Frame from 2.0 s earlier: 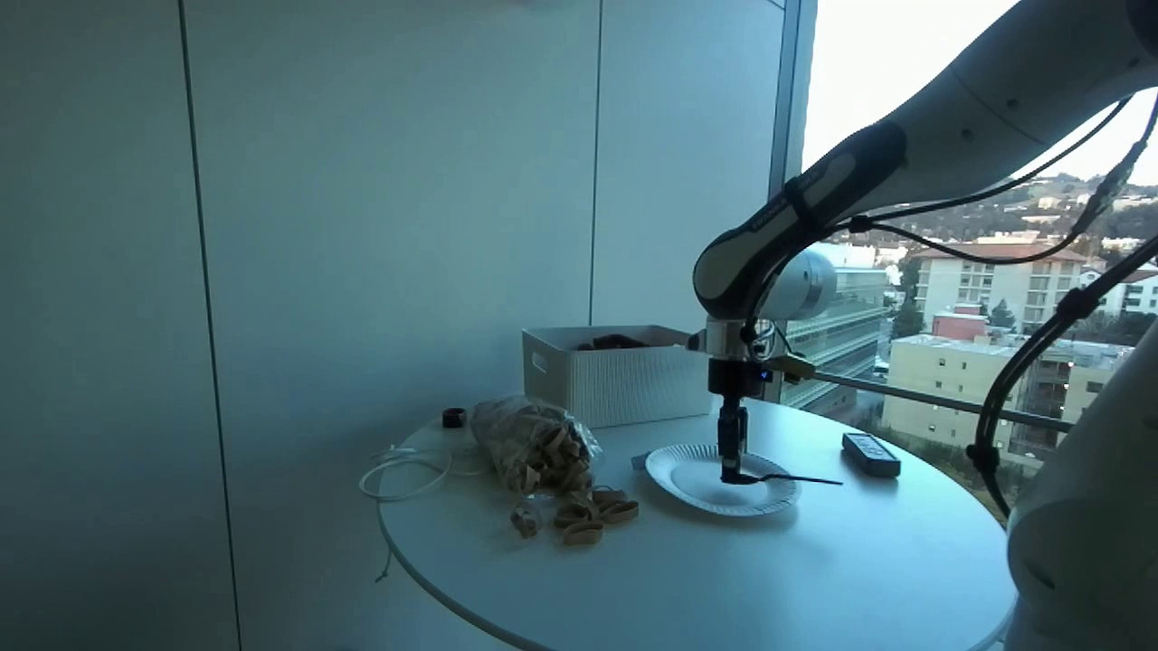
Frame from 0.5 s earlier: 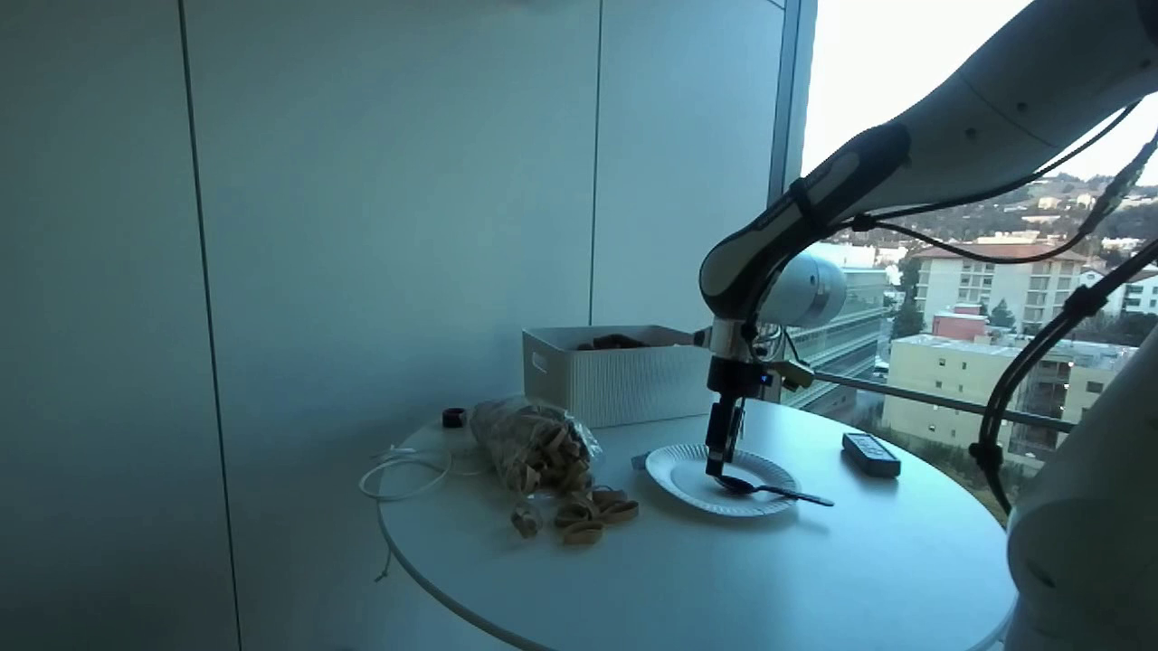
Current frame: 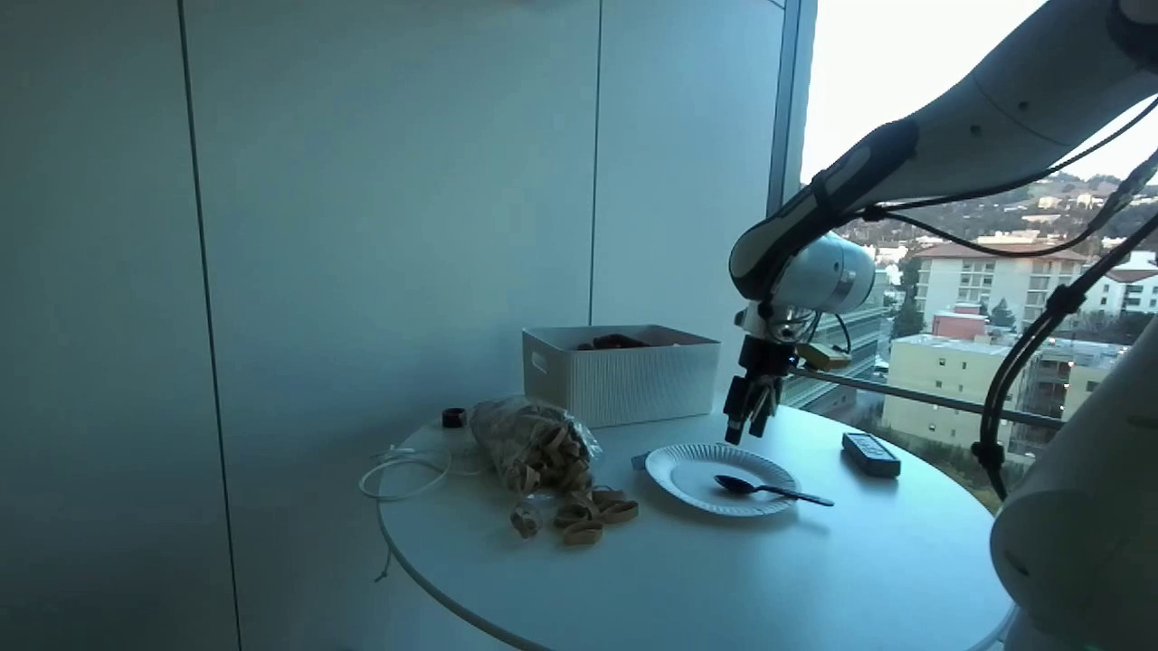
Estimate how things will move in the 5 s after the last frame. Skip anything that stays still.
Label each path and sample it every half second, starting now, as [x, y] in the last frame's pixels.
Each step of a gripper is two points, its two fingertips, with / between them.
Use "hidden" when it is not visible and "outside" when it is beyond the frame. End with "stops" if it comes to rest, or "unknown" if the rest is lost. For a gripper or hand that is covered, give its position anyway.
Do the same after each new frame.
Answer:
white paper plate: [722, 479] [720, 479] [718, 479] [717, 480] [713, 482] [709, 485] [702, 488] [695, 490] [689, 480] [684, 476] [682, 486]
black plastic spoon: [767, 490] [765, 492] [764, 492] [763, 492] [759, 495] [754, 497] [747, 497] [739, 497] [728, 483] [711, 477] [702, 490]
gripper: [755, 436]/[734, 444] [762, 465]/[737, 456] [758, 450]/[733, 445] [770, 455]/[743, 452] [765, 468]/[745, 462] [758, 472]/[754, 470] [754, 472]/[752, 471] [751, 477]/[748, 474] [729, 445]/[727, 442] [722, 429]/[716, 422] [731, 446]/[705, 419]

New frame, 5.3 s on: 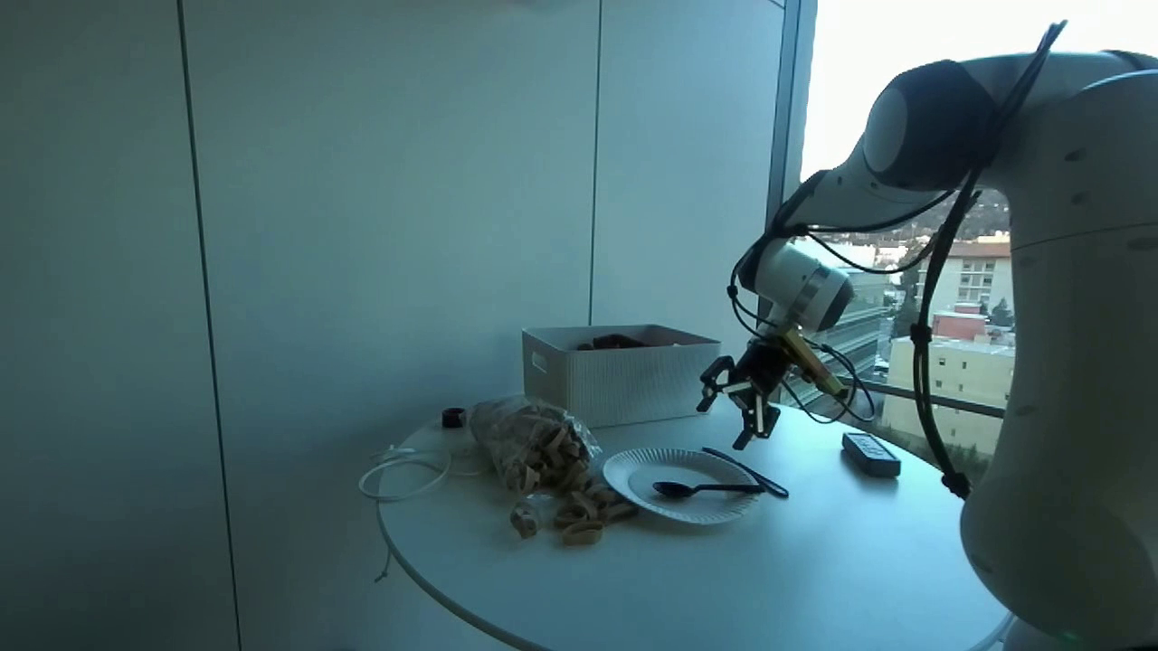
white paper plate: [682, 486] [682, 486] [682, 486] [678, 487] [668, 490] [667, 485] [666, 479] [664, 470] [659, 452] [657, 436] [655, 420]
black plastic spoon: [702, 490] [702, 490] [702, 490] [700, 490] [689, 492] [690, 487] [691, 482] [678, 476] [639, 465] [634, 449] [630, 432]
black plastic knife: [747, 472] [747, 474] [746, 476] [739, 481] [722, 488] stops
gripper: [739, 450]/[705, 416] [749, 465]/[713, 431] [748, 479]/[711, 442] [746, 487]/[717, 458] [737, 489]/[731, 483] [736, 487]/[733, 484] [734, 475]/[731, 473] [723, 451]/[720, 448] [716, 431]/[714, 428] [711, 412]/[709, 409] [710, 398]/[708, 395]

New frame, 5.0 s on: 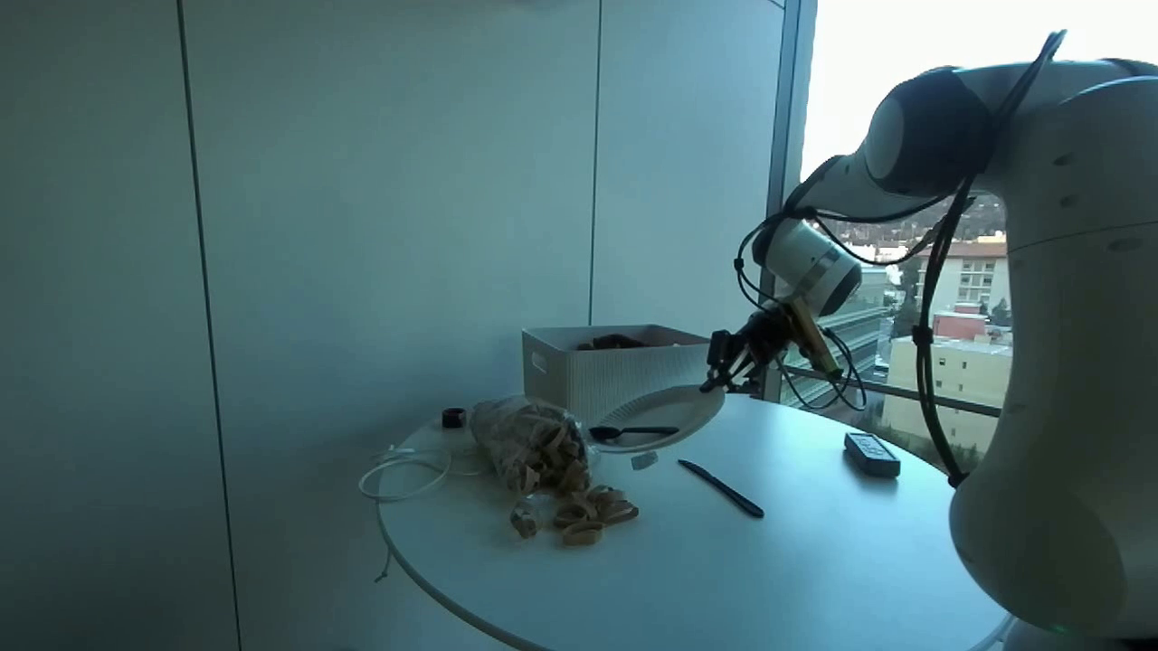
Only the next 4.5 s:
white paper plate: [655, 420] [654, 390] [653, 360] [637, 333] [620, 324] [612, 321] [620, 329] [621, 339] stops
black plastic spoon: [630, 432] [626, 401] [622, 368] [608, 338] [592, 331] [583, 330] [586, 338] hidden hidden hidden
gripper: [710, 398]/[708, 395] [711, 374]/[709, 371] [706, 347]/[705, 344] [690, 326]/[689, 323] [664, 319]/[664, 316] [656, 319]/[655, 317] [663, 331]/[660, 326] [669, 327]/[656, 302] [697, 327]/[664, 302] [758, 349]/[723, 339]

